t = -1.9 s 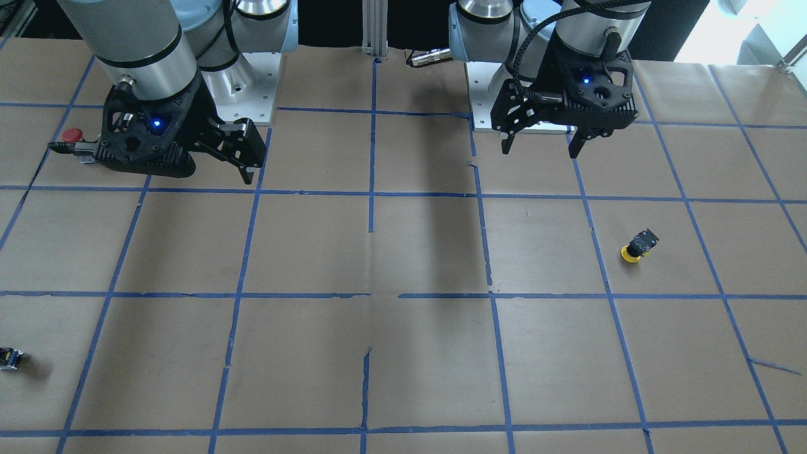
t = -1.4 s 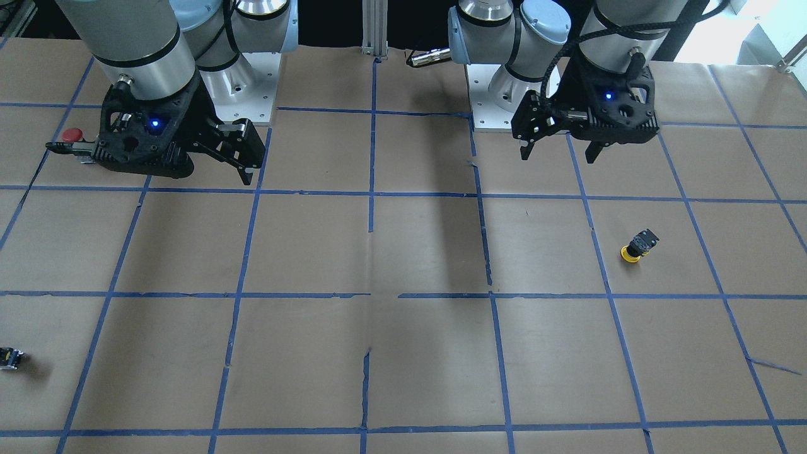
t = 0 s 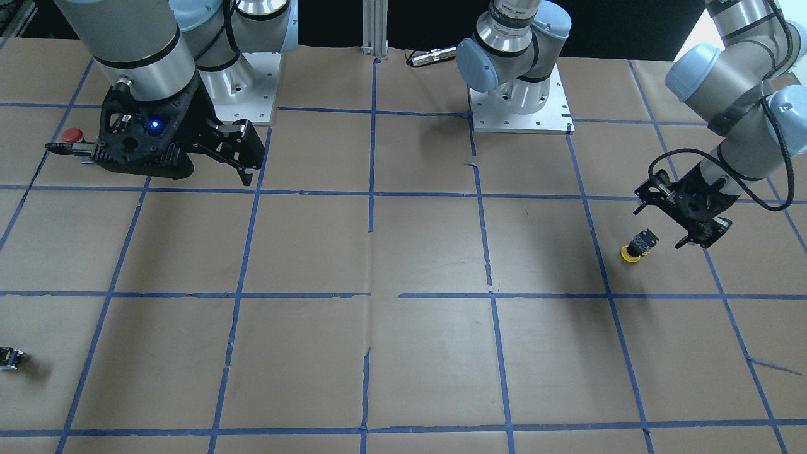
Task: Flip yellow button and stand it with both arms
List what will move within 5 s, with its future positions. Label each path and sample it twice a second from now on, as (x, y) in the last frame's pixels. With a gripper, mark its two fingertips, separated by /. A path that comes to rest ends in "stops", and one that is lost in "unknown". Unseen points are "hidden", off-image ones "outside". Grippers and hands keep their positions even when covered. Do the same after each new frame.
yellow push button: (639, 246) (639, 246) (639, 246) (639, 246) (639, 244) (601, 218) (545, 181) (489, 145) (436, 127) (384, 110) (354, 99)
robot's left gripper: (673, 243)/(636, 213) (665, 250)/(631, 218) (662, 258)/(631, 226) (652, 255)/(627, 227) (651, 246)/(637, 232) (636, 231)/(622, 216) (561, 189)/(550, 173) (496, 144)/(490, 125) (423, 116)/(420, 92) (381, 106)/(379, 81) (358, 101)/(357, 76)
robot's right gripper: (247, 180)/(183, 174) (247, 180)/(183, 174) (247, 180)/(183, 174) (247, 179)/(183, 174) (247, 180)/(183, 174) (247, 180)/(183, 174) (247, 179)/(183, 174) (248, 181)/(185, 176) (235, 160)/(187, 153) (205, 126)/(183, 108) (196, 111)/(197, 83)

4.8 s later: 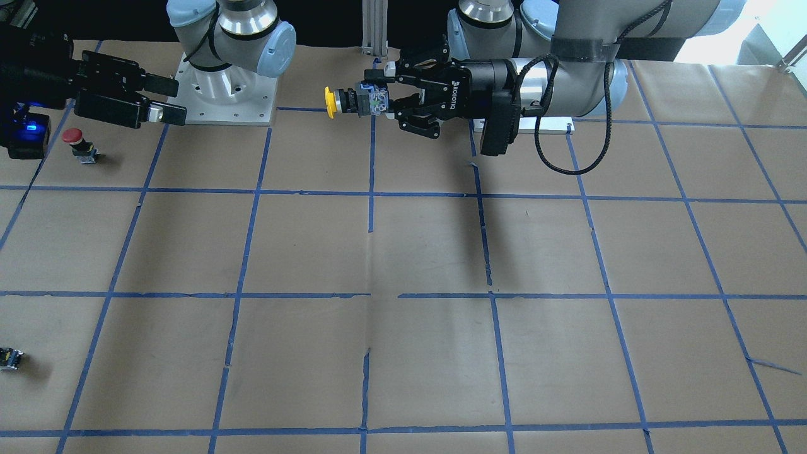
yellow push button: (357, 101) (352, 98) (347, 95) (344, 93) (342, 92) (342, 90) (325, 95) (288, 104) (207, 112) (169, 134) (133, 157)
robot's left gripper: (365, 104)/(364, 78) (352, 97)/(351, 72) (350, 96)/(349, 70) (350, 96)/(349, 70) (350, 96)/(349, 70) (348, 95)/(347, 69) (356, 105)/(355, 48) (384, 101)/(377, 42) (441, 150)/(427, 105) (486, 185)/(459, 150) (532, 213)/(492, 189)
robot's right gripper: (189, 116)/(182, 90) (233, 102)/(232, 74) (311, 85)/(299, 59) (334, 92)/(317, 70) (338, 94)/(324, 77) (338, 91)/(330, 80) (337, 91)/(329, 81) (280, 108)/(272, 99) (205, 110)/(190, 108) (167, 120)/(148, 128) (153, 147)/(134, 160)

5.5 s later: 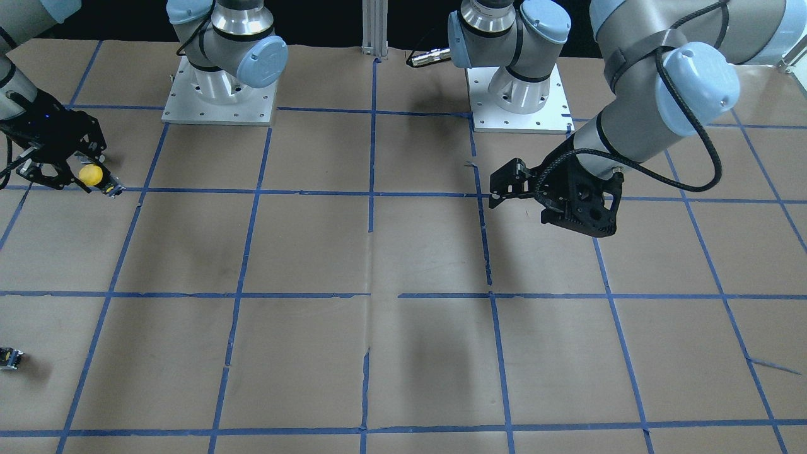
yellow push button: (100, 179) (74, 206) (58, 222) (48, 228) stops
robot's left gripper: (540, 217)/(493, 203) (545, 205)/(490, 196) (573, 182)/(514, 176) (572, 168)/(513, 163) stops
robot's right gripper: (108, 175)/(91, 191) (72, 203)/(60, 219) (58, 218)/(53, 232) (47, 222)/(41, 236) (47, 221)/(33, 244) (10, 215)/outside outside outside (134, 148)/(77, 191) (224, 132)/(161, 159) (245, 145)/(176, 149)

